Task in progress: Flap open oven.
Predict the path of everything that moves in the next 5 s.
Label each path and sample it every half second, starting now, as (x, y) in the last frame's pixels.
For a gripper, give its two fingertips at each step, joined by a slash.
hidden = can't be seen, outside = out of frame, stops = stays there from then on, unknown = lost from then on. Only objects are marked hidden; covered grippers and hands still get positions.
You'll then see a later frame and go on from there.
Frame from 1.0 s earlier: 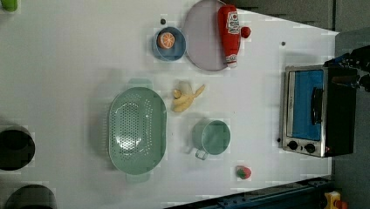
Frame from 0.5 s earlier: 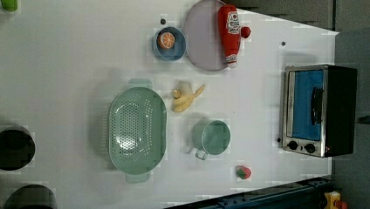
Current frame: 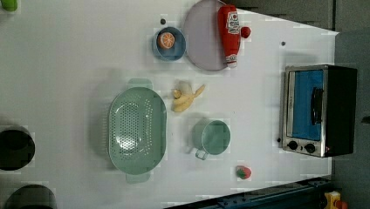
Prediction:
blue oven door with black handle: (306, 105) (306, 105) (306, 105) (306, 105) (306, 105) (306, 105) (306, 105) (306, 105) (303, 105) (295, 105) (281, 104)
robot gripper: (361, 120)/(364, 121) (347, 122)/(350, 125) (334, 117)/(338, 120) (330, 113)/(334, 115) (325, 110)/(329, 112) (320, 109)/(323, 111) (316, 107)/(319, 109) (312, 106)/(316, 108) (303, 105)/(307, 107) (289, 106)/(292, 107) (267, 109)/(271, 109)

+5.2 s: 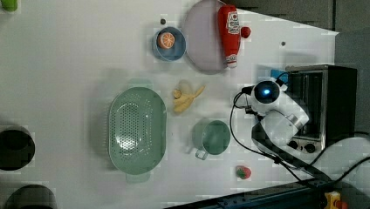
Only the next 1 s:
robot gripper: (258, 110)/(262, 110) (254, 104)/(262, 106) (251, 90)/(258, 95)

